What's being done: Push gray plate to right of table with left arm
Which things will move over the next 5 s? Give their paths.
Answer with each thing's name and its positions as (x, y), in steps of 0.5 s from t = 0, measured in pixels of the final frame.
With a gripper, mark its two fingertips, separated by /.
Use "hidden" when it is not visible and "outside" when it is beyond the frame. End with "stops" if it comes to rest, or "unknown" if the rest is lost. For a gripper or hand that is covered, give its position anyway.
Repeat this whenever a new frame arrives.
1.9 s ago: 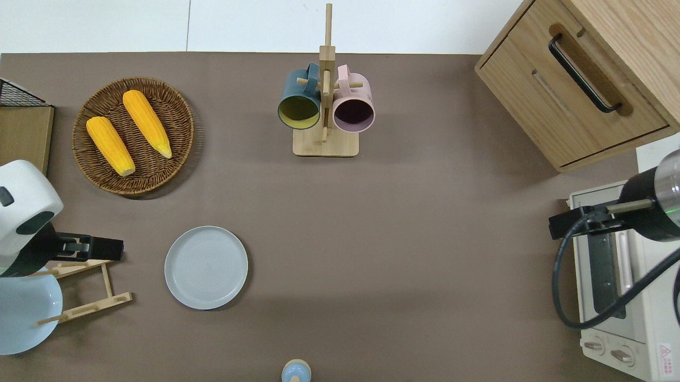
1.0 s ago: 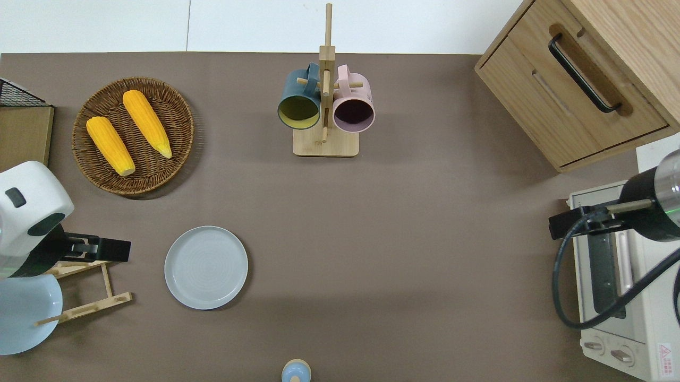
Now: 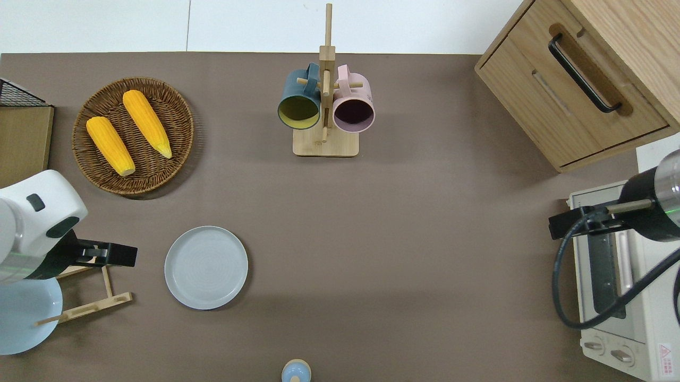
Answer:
gray plate: (206, 267) (206, 267) (206, 267) (206, 267) (206, 267) (206, 267) (206, 267) (208, 267) (217, 267) (228, 266) (252, 267)
robot's left gripper: (131, 262)/(77, 260) (150, 259)/(100, 258) (160, 261)/(115, 260) (171, 266)/(129, 266) (181, 271)/(142, 272) (185, 272)/(147, 273) (184, 272)/(154, 273) (171, 271)/(169, 271) (171, 271)/(170, 271) (193, 271)/(192, 271) (214, 273)/(213, 273)

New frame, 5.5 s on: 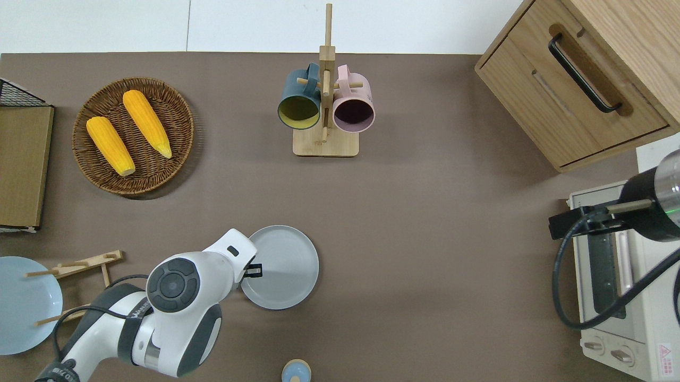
gray plate: (278, 267) (311, 265) (344, 262) (372, 259) (402, 261) (422, 259) stops
robot's left gripper: (241, 274)/(240, 274) (276, 273)/(276, 273) (305, 271)/(305, 272) (335, 270)/(334, 270) (364, 273)/(363, 273) (387, 272)/(386, 272) (393, 271)/(386, 273) (406, 264)/(371, 274) (385, 253)/(348, 263) (361, 250)/(323, 257) (336, 249)/(296, 255)

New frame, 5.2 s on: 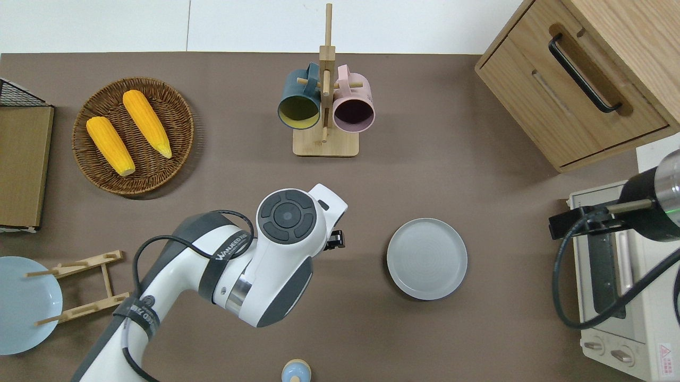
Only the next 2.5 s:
robot's left gripper: (326, 249)/(286, 253) (284, 243)/(241, 246) (226, 245)/(181, 245) (169, 249)/(119, 248) (128, 255)/(75, 253) (115, 253)/(59, 250)

